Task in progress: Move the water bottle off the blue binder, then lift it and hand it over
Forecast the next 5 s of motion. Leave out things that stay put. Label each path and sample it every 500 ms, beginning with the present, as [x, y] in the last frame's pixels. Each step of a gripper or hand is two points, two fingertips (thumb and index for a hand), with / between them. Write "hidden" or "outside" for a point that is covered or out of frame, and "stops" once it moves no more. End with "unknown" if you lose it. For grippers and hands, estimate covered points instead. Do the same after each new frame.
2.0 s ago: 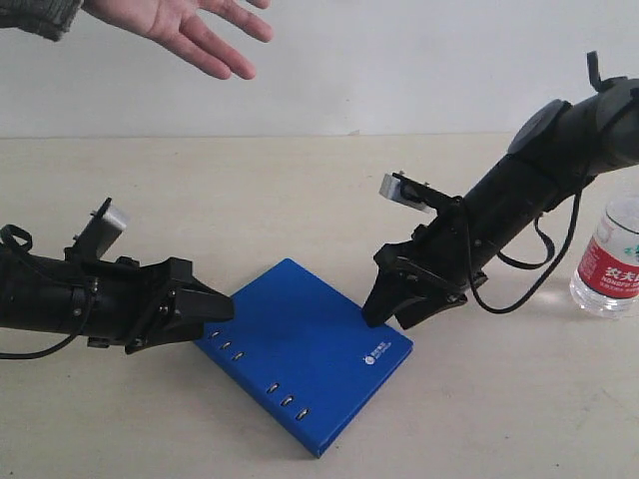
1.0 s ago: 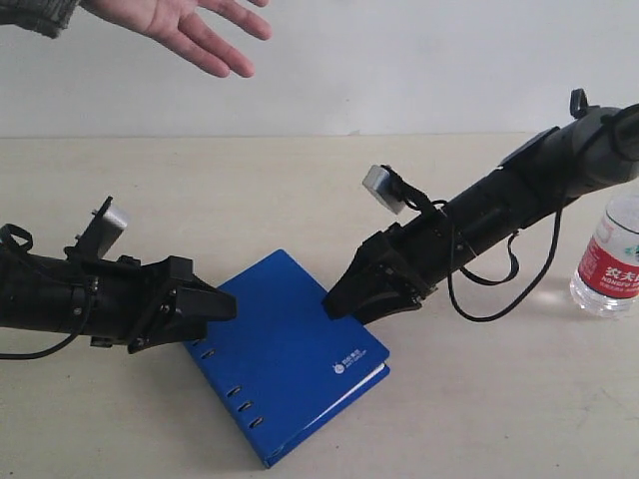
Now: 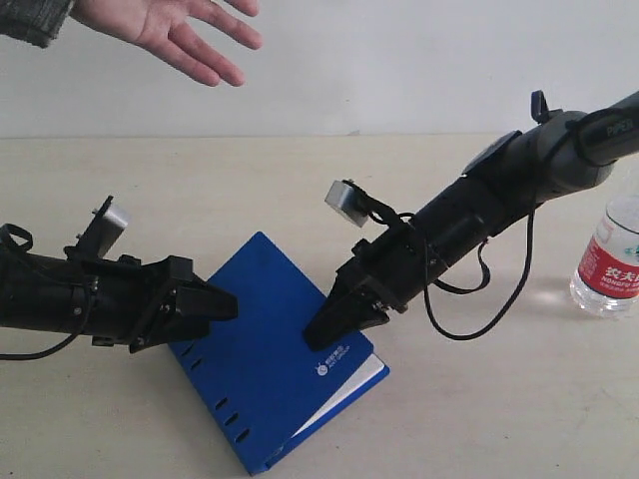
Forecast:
blue ring binder: [268, 352] [316, 290] [306, 251] [313, 285] [314, 295] [297, 302] [291, 296] [302, 294] [305, 302] [291, 277] [282, 251]
human hand: [256, 10]/[259, 44] [253, 8]/[256, 42] [247, 5]/[251, 35] [227, 0]/[234, 20] [232, 0]/[235, 28] [233, 3]/[235, 33] [231, 3]/[233, 34] [228, 2]/[230, 34] [227, 4]/[229, 36] stops
robot's left gripper: [209, 328]/[237, 309] [188, 319]/[216, 298] [186, 315]/[216, 295] [225, 313]/[247, 289] [230, 310]/[250, 286] [234, 306]/[248, 288] [179, 328]/[198, 312] [169, 343]/[202, 320] [173, 342]/[205, 316] [166, 345]/[200, 321] [183, 314]/[212, 286]
robot's right gripper: [308, 345]/[309, 345] [351, 284]/[351, 285] [342, 235]/[343, 235] [343, 235]/[343, 235] [346, 256]/[346, 256] [309, 319]/[311, 318] [318, 282]/[318, 282] [327, 281]/[327, 281] [330, 289]/[336, 291] [314, 259]/[314, 259] [311, 218]/[311, 218]

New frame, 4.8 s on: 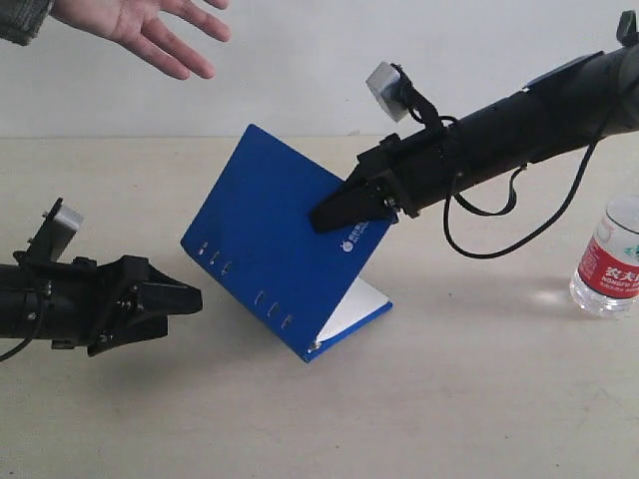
blue ring binder: [285, 250] [278, 252] [284, 257] [295, 262] [306, 267] [318, 271] [315, 253] [313, 234] [333, 233] [321, 257] [316, 251]
human hand: [225, 4]/[228, 36] [219, 2]/[222, 35] [218, 0]/[224, 32] [217, 1]/[222, 34] [216, 1]/[221, 36] [216, 2]/[220, 38] [217, 1]/[222, 35] [217, 0]/[224, 32] [214, 0]/[222, 25] [210, 0]/[218, 21] [209, 0]/[217, 15]
robot's left gripper: [169, 326]/[202, 302] [203, 316]/[226, 286] [235, 285]/[258, 260] [257, 264]/[278, 244] [267, 274]/[289, 255] [279, 270]/[297, 251] [250, 257]/[263, 242] [248, 213]/[249, 210] [278, 221]/[281, 219] [295, 255]/[316, 241] [286, 260]/[309, 251]
robot's right gripper: [311, 222]/[311, 222] [299, 224]/[299, 224] [290, 238]/[290, 239] [295, 301]/[295, 301] [299, 312]/[303, 312] [284, 331]/[319, 325] [317, 331]/[354, 311] [338, 315]/[376, 287] [366, 315]/[393, 292] [377, 320]/[383, 311] [350, 334]/[363, 313]

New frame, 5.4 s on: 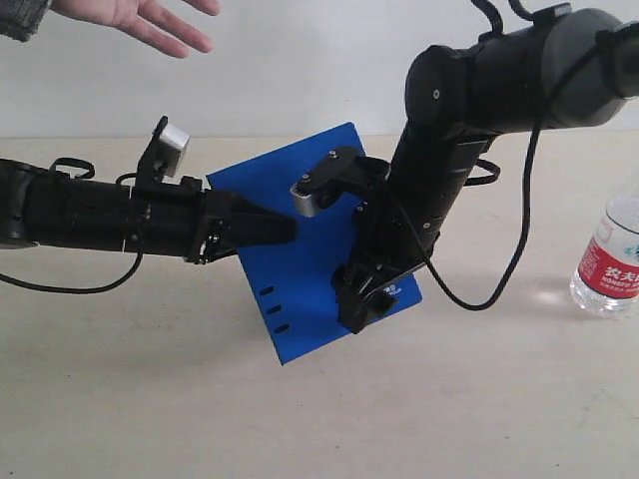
blue ring binder: [316, 241] [264, 208] [244, 193] [224, 164] [207, 127] [200, 124] [202, 135] [206, 135] [223, 115] [244, 96] [256, 94]
human hand: [208, 0]/[217, 11] [201, 0]/[209, 8] [200, 0]/[208, 5] [206, 7]/[202, 16] [213, 20]/[188, 32] [203, 33]/[186, 29] [195, 48]/[190, 28] [201, 48]/[203, 29] [214, 31]/[206, 19] [231, 12]/[210, 8] [242, 8]/[219, 6]
robot's left gripper: [285, 240]/[296, 233] [234, 205]/[245, 197] [226, 219]/[236, 215] [186, 170]/[202, 164] [162, 109]/[179, 98] [166, 143]/[180, 133] [170, 138]/[183, 126] [170, 136]/[188, 119] [163, 141]/[179, 128] [105, 178]/[138, 169] outside
robot's right gripper: [350, 325]/[385, 278] [378, 316]/[407, 266] [408, 283]/[408, 283] [402, 201]/[402, 201] [412, 200]/[412, 200] [420, 212]/[420, 212] [423, 216]/[423, 216] [423, 218]/[423, 218] [424, 219]/[424, 219] [432, 219]/[432, 219] [446, 173]/[446, 173]

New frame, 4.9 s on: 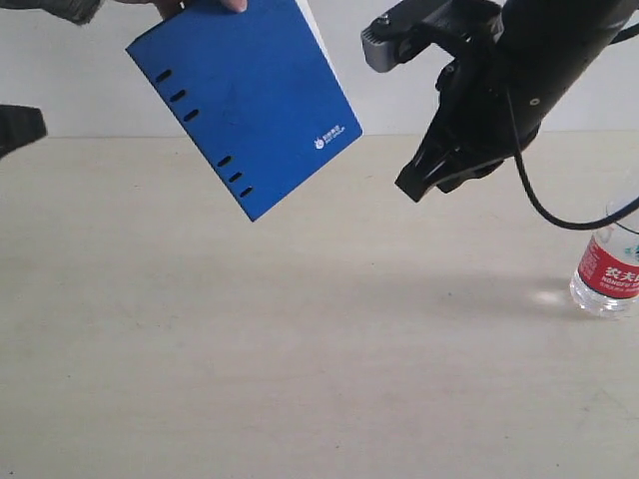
blue ring binder: [255, 93] [264, 97] [268, 101] [267, 104] [269, 102] [273, 96] [277, 90] [285, 85] [292, 84] [291, 86] [295, 91]
human hand: [241, 7]/[218, 5] [250, 10]/[226, 8] [255, 13]/[230, 10] [255, 15]/[230, 12] [257, 13]/[232, 10] outside outside outside outside outside [268, 0]/[240, 0]
robot's left gripper: [23, 114]/[28, 114] outside outside outside outside outside outside outside outside outside outside
robot's right gripper: [441, 181]/[441, 181] [516, 16]/[516, 16] outside outside outside outside outside outside stops

